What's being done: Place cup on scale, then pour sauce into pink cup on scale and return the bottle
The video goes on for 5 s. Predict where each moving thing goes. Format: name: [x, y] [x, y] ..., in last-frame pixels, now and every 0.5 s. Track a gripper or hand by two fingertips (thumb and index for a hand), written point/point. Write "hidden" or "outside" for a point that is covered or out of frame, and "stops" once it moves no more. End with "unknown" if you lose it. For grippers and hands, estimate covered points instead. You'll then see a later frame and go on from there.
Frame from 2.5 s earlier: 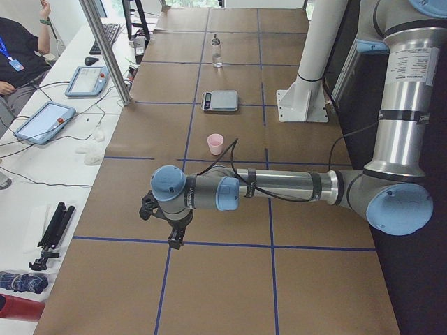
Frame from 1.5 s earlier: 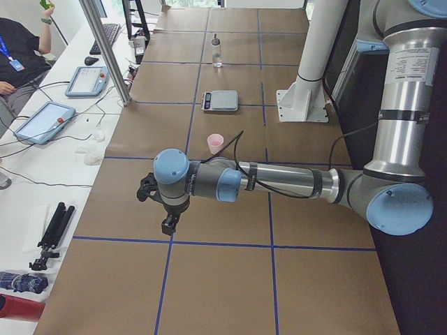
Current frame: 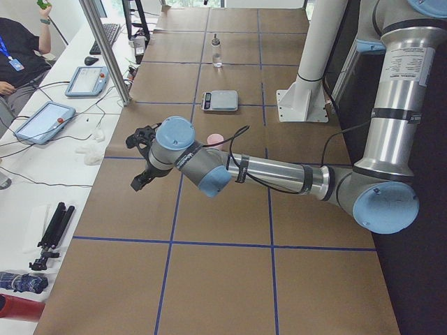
pink cup: [215, 144] hidden hidden [215, 144] [214, 143] [214, 142] [213, 142] [212, 141] [210, 124] [207, 103] [209, 91]
reacher stick with green handle: [53, 23] [52, 22] [52, 22] [52, 21] [50, 19] [49, 17] [48, 15] [46, 25] stops
left gripper: [134, 189]/[138, 184] [160, 177]/[163, 173] [188, 164]/[192, 159] [217, 150]/[221, 145] [218, 148]/[221, 144] [219, 146]/[221, 142] [219, 145]/[221, 141] [216, 147]/[217, 143] [212, 129]/[214, 126] [209, 108]/[211, 105] [210, 94]/[212, 92]
human hand on the right: [44, 7]/[50, 6] [43, 6]/[48, 5] [41, 6]/[47, 4] [40, 6]/[45, 3] [38, 7]/[43, 4] [36, 8]/[40, 5] stops

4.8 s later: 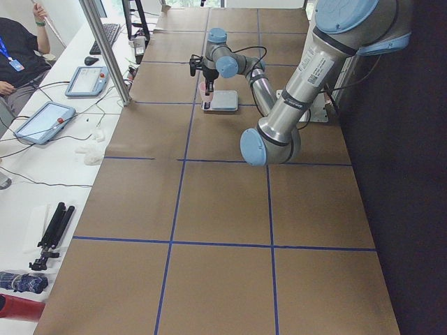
pink cup: [206, 91] [214, 91] [219, 90] stops
left gripper: [207, 95]/[209, 92] [215, 94]/[216, 91] [219, 93]/[220, 90] [218, 94]/[219, 90] [199, 111]/[199, 106] [156, 149]/[153, 144] [144, 193]/[144, 187] [141, 238]/[143, 232] [138, 268]/[143, 263] stops
right gripper: outside outside outside outside outside [211, 23]/[212, 20] [213, 32]/[213, 28] [217, 44]/[216, 38] [218, 52]/[217, 46] stops

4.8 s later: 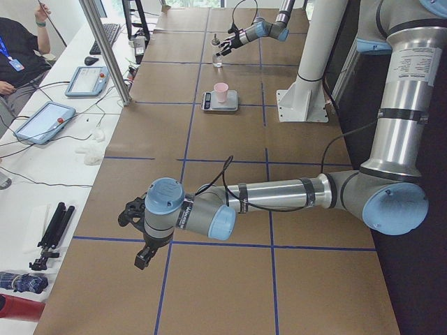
clear glass sauce bottle: [217, 52] [217, 52] [217, 52] [217, 52] [216, 51] [215, 49] [214, 47] stops
reacher stick with green handle: [51, 22] [51, 23] [51, 23] [50, 23] [49, 23] [49, 23] [49, 23] [47, 24] [44, 24] [38, 24] [39, 32]
left gripper: [139, 269]/[144, 264] [139, 268]/[144, 263] [139, 268]/[144, 263] [138, 267]/[143, 262] [138, 266]/[143, 261] [138, 266]/[143, 261] [138, 265]/[143, 260] [140, 265]/[144, 260] [144, 264]/[148, 259] [163, 259]/[167, 255] [174, 260]/[177, 255]
right gripper: [217, 55]/[215, 47] [216, 55]/[214, 47] [215, 54]/[213, 46] [214, 52]/[213, 45] [212, 51]/[212, 43] [211, 50]/[211, 42] [209, 49]/[209, 41] [209, 49]/[208, 40] [208, 50]/[207, 38] [209, 50]/[208, 38] [208, 54]/[207, 41]
human hand on the right: [39, 7]/[43, 4] [39, 7]/[42, 5] [39, 8]/[42, 5] [38, 7]/[41, 5] [38, 7]/[40, 5] [37, 8]/[39, 6] [36, 8]/[39, 6] [33, 8]/[34, 5] [28, 9]/[27, 4] [25, 12]/[25, 8] [29, 10]/[29, 5]

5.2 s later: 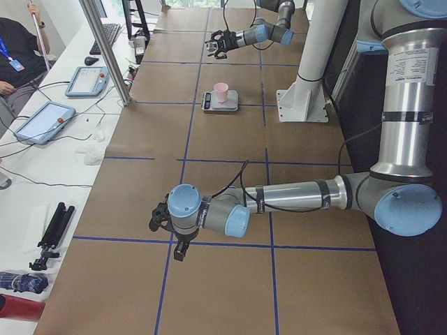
clear glass sauce bottle: [211, 47] [214, 51] [216, 55] stops
reacher stick with green handle: [39, 35] [44, 29] [49, 23] [48, 20] [47, 17] [45, 17] [43, 17] [41, 20] [39, 24] [39, 25] [43, 26]
right gripper: [208, 56]/[206, 42] [212, 60]/[209, 46] [216, 64]/[212, 49] [215, 67]/[210, 52] stops
human hand on the right: [31, 8]/[31, 4] [34, 8]/[34, 4] [37, 7]/[38, 3] [39, 6]/[41, 3] [39, 6]/[43, 2] [37, 6]/[39, 2] [35, 7]/[36, 3] [35, 11]/[35, 7] [34, 14]/[33, 9] stops

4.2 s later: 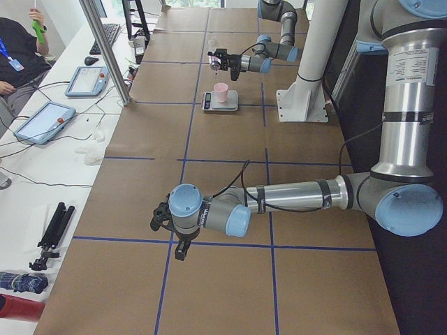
clear glass sauce bottle: [214, 57] [216, 57] [218, 57] [218, 58] [217, 58] [217, 59] [218, 55] [220, 52] stops
right gripper: [213, 66]/[208, 54] [214, 66]/[210, 53] [216, 66]/[213, 52] [215, 64]/[213, 52] [214, 63]/[212, 52] [213, 62]/[212, 52] [213, 57]/[213, 48] [214, 53]/[214, 45] stops

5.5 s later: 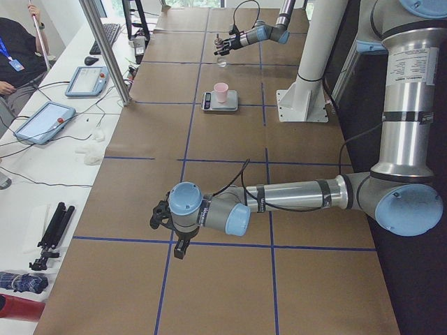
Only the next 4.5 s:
reacher stick with green handle: [39, 34] [46, 28] [53, 23] [52, 20] [50, 19] [49, 18] [48, 17] [48, 18] [48, 24] [49, 29]
right gripper: [214, 54]/[215, 46] [215, 54]/[215, 46] [215, 54]/[216, 45] [218, 56]/[217, 45] [222, 55]/[220, 44] [225, 53]/[223, 41] [228, 50]/[227, 38] [227, 42]/[227, 31] [222, 26]/[221, 18] [216, 11]/[216, 6]
human hand on the right: [31, 10]/[30, 6] [36, 9]/[37, 5] [42, 7]/[43, 3] [43, 6]/[46, 2] [41, 6]/[44, 2] [38, 6]/[39, 2] [35, 6]/[34, 2] [34, 7]/[33, 3] [38, 9]/[38, 5] [41, 12]/[44, 8]

